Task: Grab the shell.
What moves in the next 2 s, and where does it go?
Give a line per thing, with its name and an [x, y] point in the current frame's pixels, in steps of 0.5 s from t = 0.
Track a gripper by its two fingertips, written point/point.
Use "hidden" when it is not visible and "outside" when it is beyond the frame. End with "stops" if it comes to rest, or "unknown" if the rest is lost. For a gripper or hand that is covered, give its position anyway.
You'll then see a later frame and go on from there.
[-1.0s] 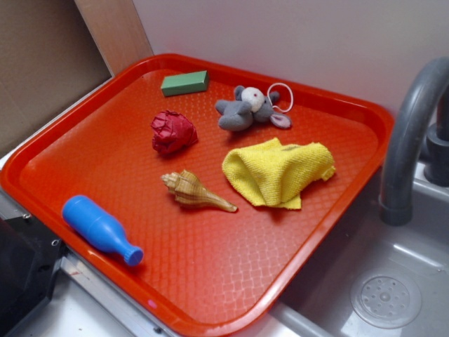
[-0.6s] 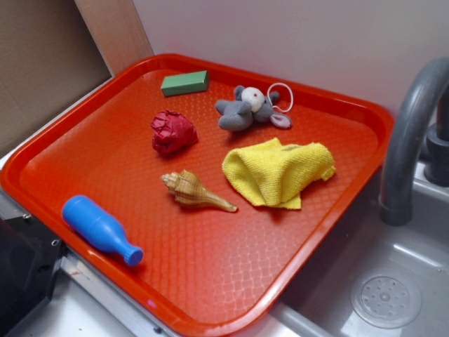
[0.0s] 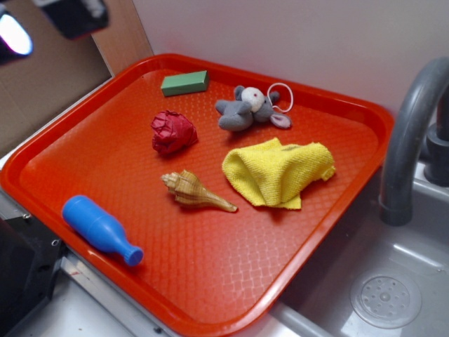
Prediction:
tan spiral seashell: [194, 192] [194, 192] [194, 192] [196, 191] [186, 183]
yellow cloth: [277, 172] [277, 172] [277, 172] [283, 172] [286, 169]
robot's right gripper: [36, 55]/[98, 33] [144, 135]/[209, 101] [165, 198]/[223, 171] [183, 214]/[237, 187] [182, 204]/[220, 186]

